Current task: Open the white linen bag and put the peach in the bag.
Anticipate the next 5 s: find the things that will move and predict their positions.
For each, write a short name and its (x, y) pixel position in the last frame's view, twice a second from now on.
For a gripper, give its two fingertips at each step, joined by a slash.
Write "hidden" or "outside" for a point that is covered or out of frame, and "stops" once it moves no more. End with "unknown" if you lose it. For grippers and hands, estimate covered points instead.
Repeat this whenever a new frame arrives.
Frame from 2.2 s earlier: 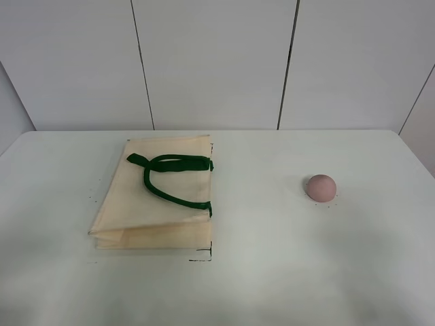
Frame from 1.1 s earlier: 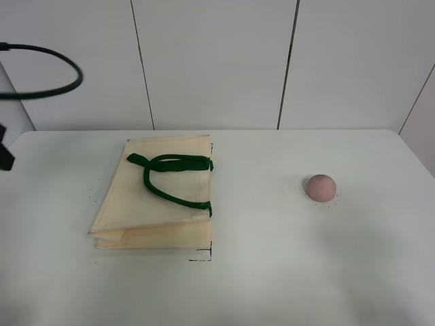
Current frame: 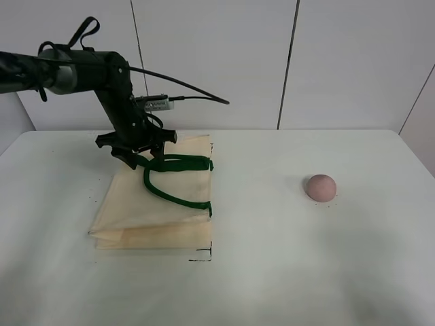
cream linen bag with green handles: (158, 193) (158, 193) (158, 193) (157, 192) (156, 187) (155, 179) (154, 171) (154, 171) (154, 171) (154, 170) (157, 167)
pink peach: (321, 188) (321, 188) (321, 188) (321, 188) (321, 188) (321, 188) (321, 188) (321, 188) (321, 187) (296, 171) (224, 126)
left gripper: (134, 169)/(160, 164) (138, 182)/(163, 180) (144, 188)/(160, 188) (146, 157)/(150, 156) (136, 96)/(141, 96) (129, 70)/(133, 71) (123, 48)/(127, 49) (123, 48)/(127, 49) (123, 48)/(127, 49) (121, 45)/(125, 46) (116, 37)/(120, 38)
right gripper: outside outside outside outside outside outside (372, 184)/(401, 185) (352, 187)/(374, 184) (331, 189)/(348, 183) (292, 175)/(301, 164) (219, 131)/(217, 113)

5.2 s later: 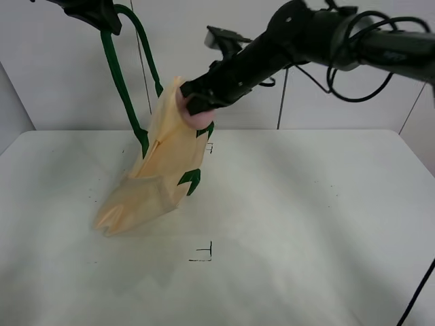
cream linen bag with green handles: (158, 166) (154, 166) (158, 168) (160, 166) (161, 165) (161, 165) (161, 165) (161, 165) (161, 165) (167, 184) (169, 190)
pink peach: (195, 109) (173, 135) (153, 164) (148, 173) (148, 173) (148, 173) (148, 173) (148, 173) (148, 173) hidden hidden
left gripper: (114, 34)/(118, 35) (114, 34)/(118, 35) (114, 34)/(118, 35) (114, 34)/(118, 35) (114, 34)/(118, 35) (114, 34)/(118, 35) (114, 34)/(118, 35) (114, 34)/(118, 35) (115, 34)/(119, 35) (137, 89)/(142, 89) (149, 141)/(161, 139)
right gripper: (190, 114)/(183, 93) (169, 143)/(158, 129) (156, 158)/(156, 137) (201, 146)/(232, 134) (277, 130)/(316, 126) (316, 129)/(359, 128) (365, 182)/(418, 180) (432, 294)/(434, 294) outside outside outside

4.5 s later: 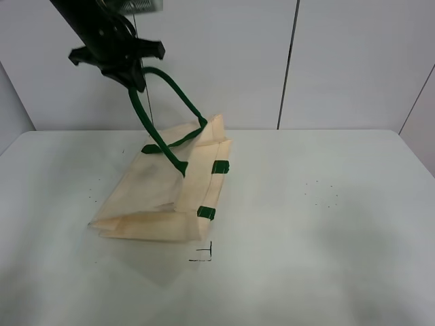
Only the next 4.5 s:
left gripper: (138, 91)/(143, 92) (150, 143)/(162, 141) (128, 140)/(156, 142) (75, 142)/(106, 141) (30, 138)/(69, 137) (1, 135)/(46, 134) outside outside outside outside

